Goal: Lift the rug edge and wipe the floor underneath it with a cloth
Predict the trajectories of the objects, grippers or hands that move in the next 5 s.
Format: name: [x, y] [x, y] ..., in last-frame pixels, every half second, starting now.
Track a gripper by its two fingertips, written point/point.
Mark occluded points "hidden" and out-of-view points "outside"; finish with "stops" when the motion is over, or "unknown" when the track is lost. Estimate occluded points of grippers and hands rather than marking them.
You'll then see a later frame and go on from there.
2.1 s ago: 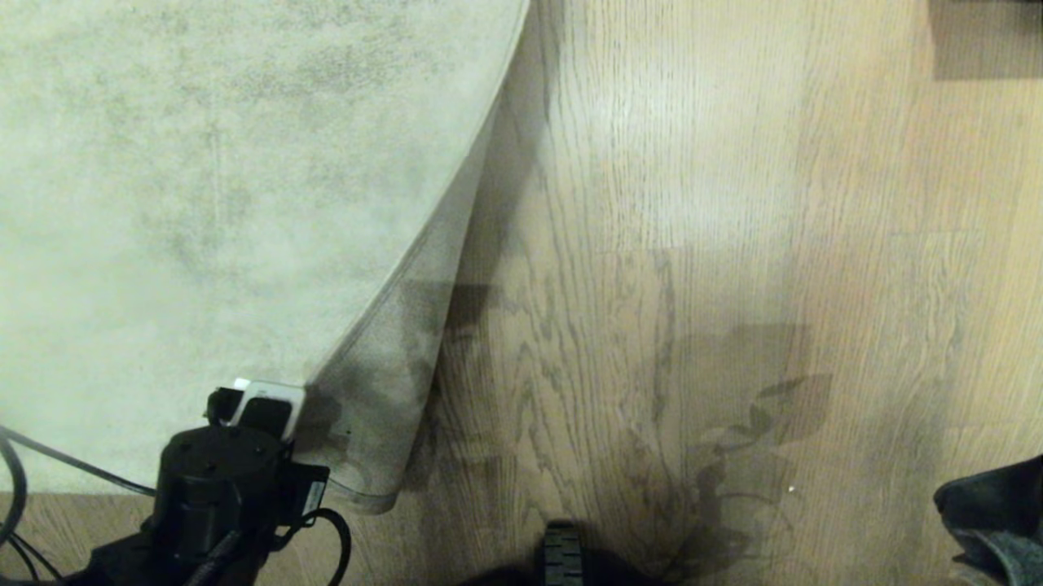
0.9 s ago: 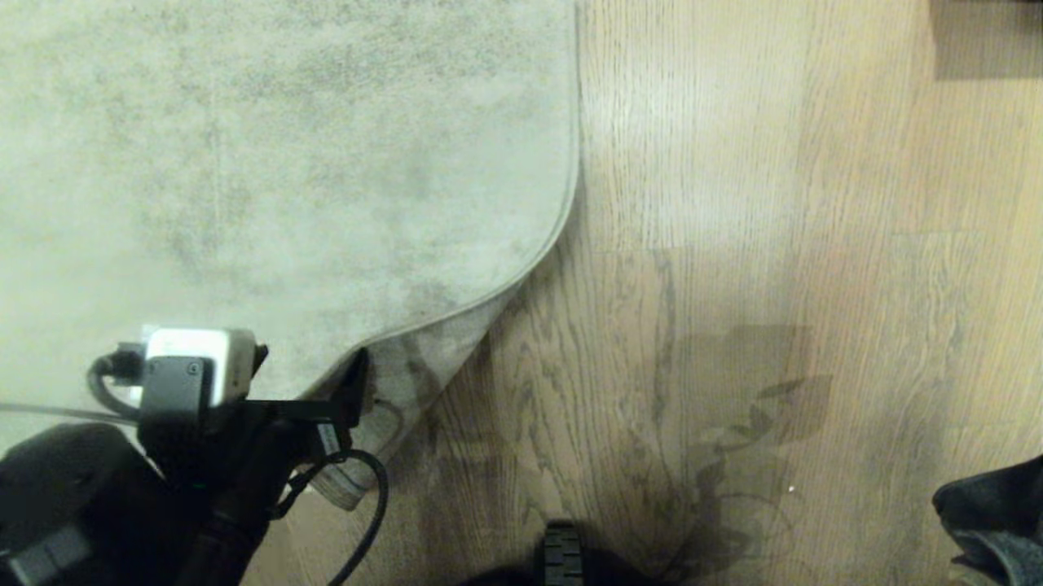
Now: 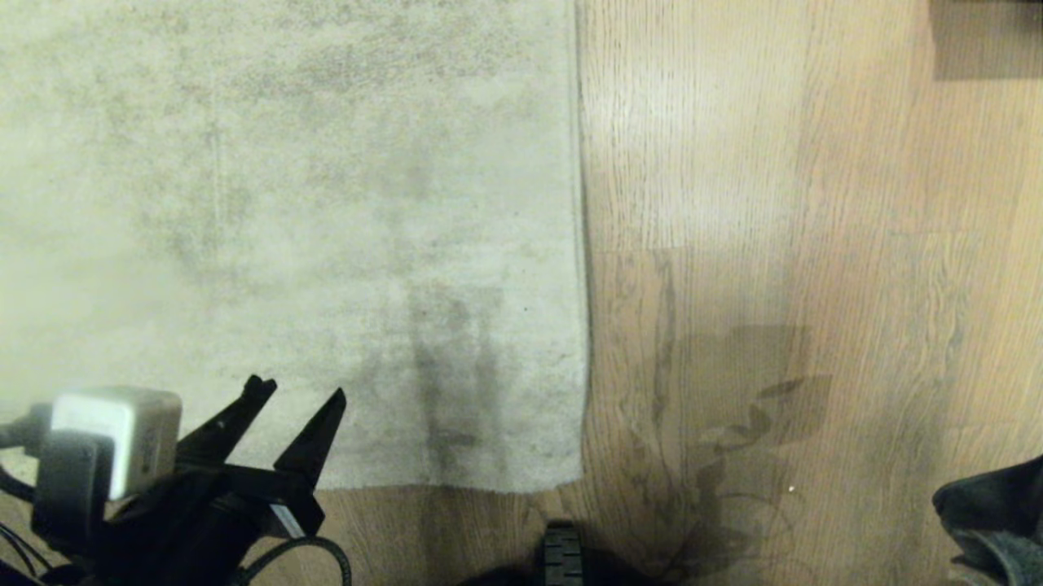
robot's left gripper: [284, 393]/[348, 402] [404, 480]/[407, 481] [443, 532]/[445, 533] [500, 500]/[502, 502] [525, 498]/[526, 498] [537, 456]/[538, 457] [540, 432]/[541, 433] [464, 409]/[466, 410] [321, 427]/[324, 428] [178, 494]/[181, 495] outside

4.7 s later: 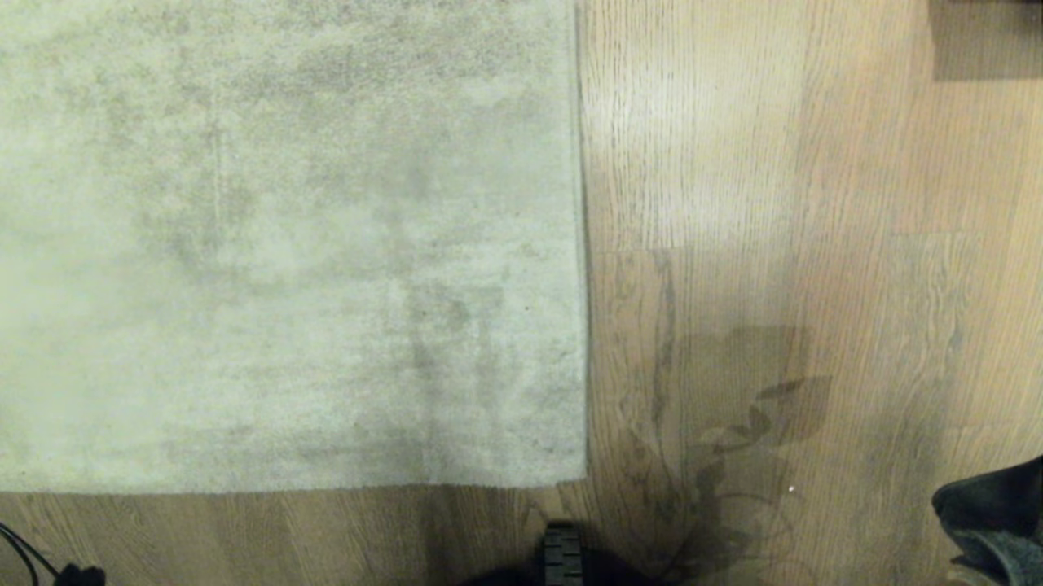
light grey rug: [290, 244] [290, 244] [290, 244] [290, 244] [290, 244] [290, 244] [287, 244] [275, 244] [239, 246] stops
robot's left gripper: [113, 571]/[116, 572] outside stops

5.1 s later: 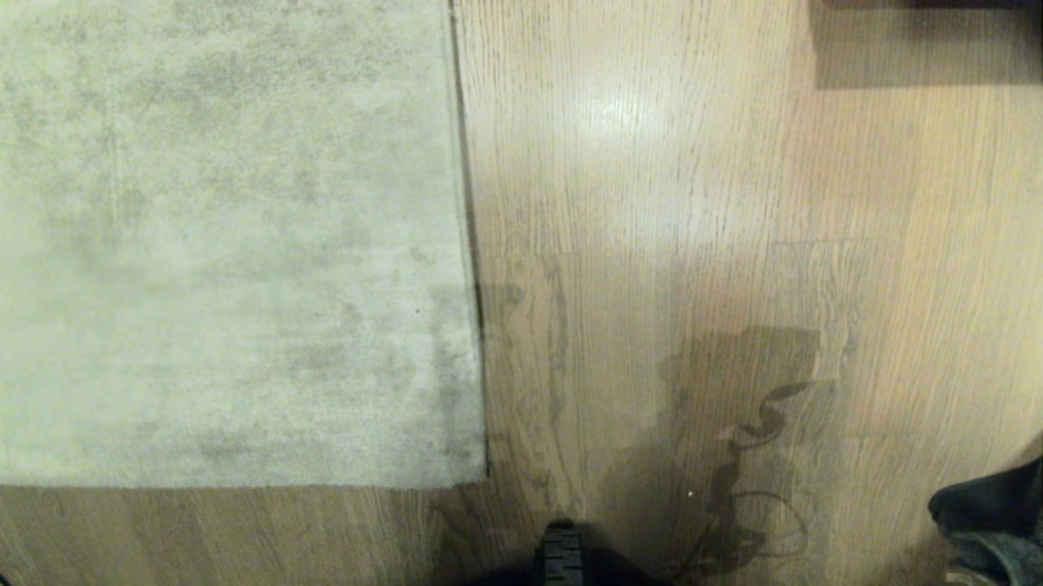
dark grey cloth: [1007, 527] [1027, 480] [1009, 456] [967, 447] [919, 375] [931, 323] [935, 290] [929, 292] [909, 294] stops
robot's right gripper: outside outside outside [1022, 477]/[1024, 478] [933, 388]/[935, 389] [967, 328]/[969, 329] [968, 291]/[970, 292] [962, 300]/[963, 300] [937, 310]/[975, 333] [932, 310]/[998, 342] [942, 303]/[1025, 326]

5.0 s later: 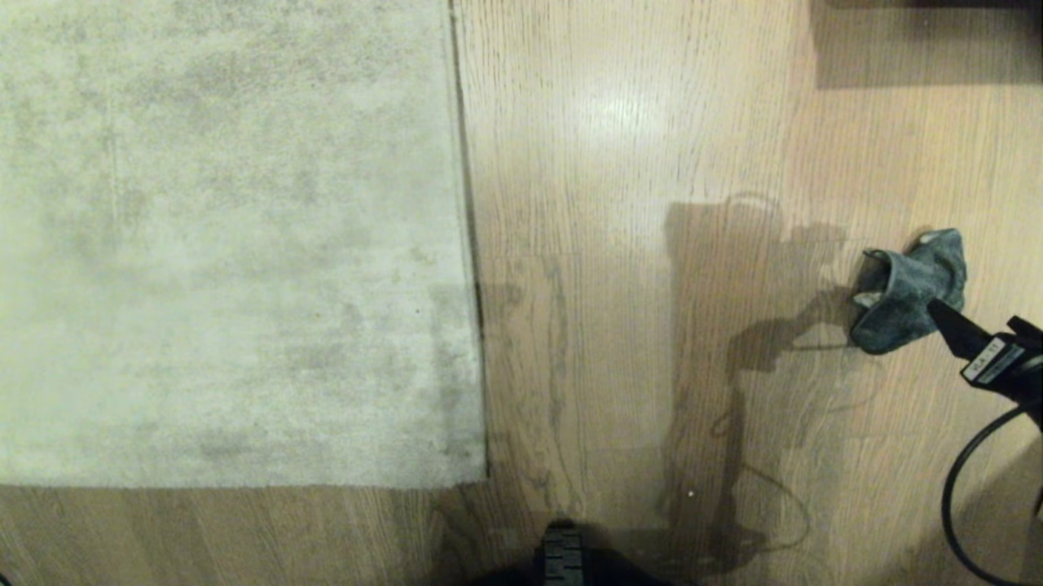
robot's right gripper: [942, 303]/[1025, 326] [998, 313]/[1015, 316] [1022, 329]/[1024, 329] [1023, 396]/[1025, 396] outside outside outside outside outside outside outside

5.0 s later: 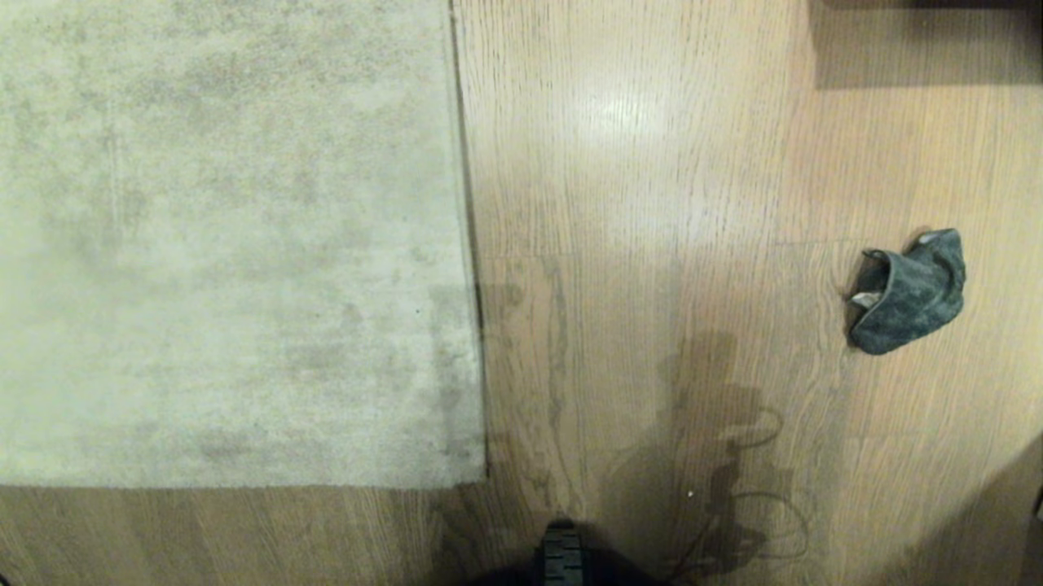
light grey rug: [235, 246] [235, 246] [235, 246] [235, 248] [238, 253] [241, 259] [243, 267] [244, 275] [250, 287] [256, 300] [266, 313]
dark grey cloth: [909, 293] [909, 293] [909, 293] [902, 296] [870, 313] [843, 332] [820, 350] [800, 370] [787, 390] [775, 410] [766, 431]

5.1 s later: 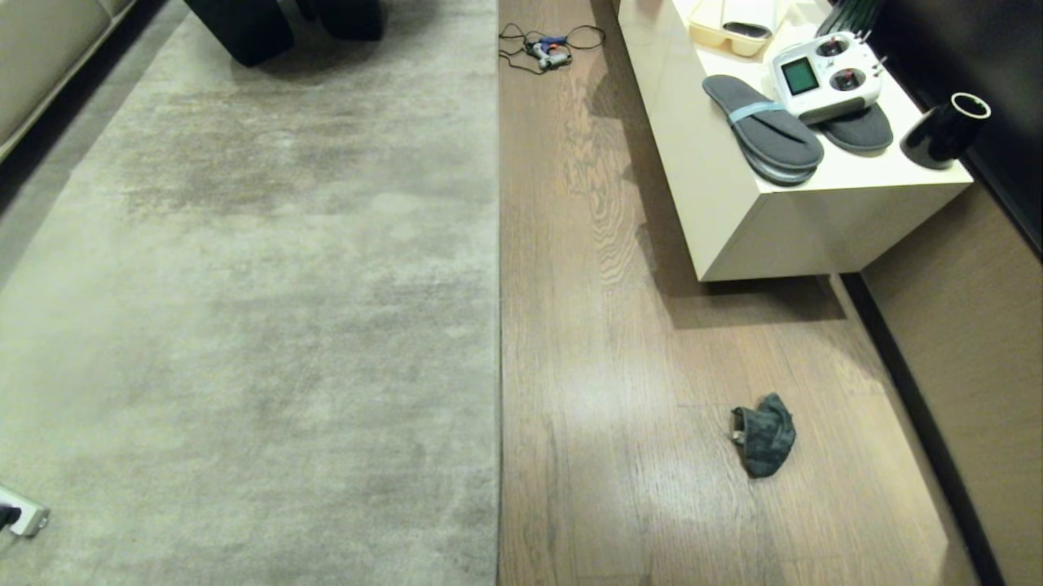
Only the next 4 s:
light grey rug: [269, 316] [280, 333] [286, 356] [289, 378] [290, 390] [292, 401] stops
dark grey cloth: [764, 436] [758, 459] [752, 482] [750, 504] [749, 517] [748, 530] stops

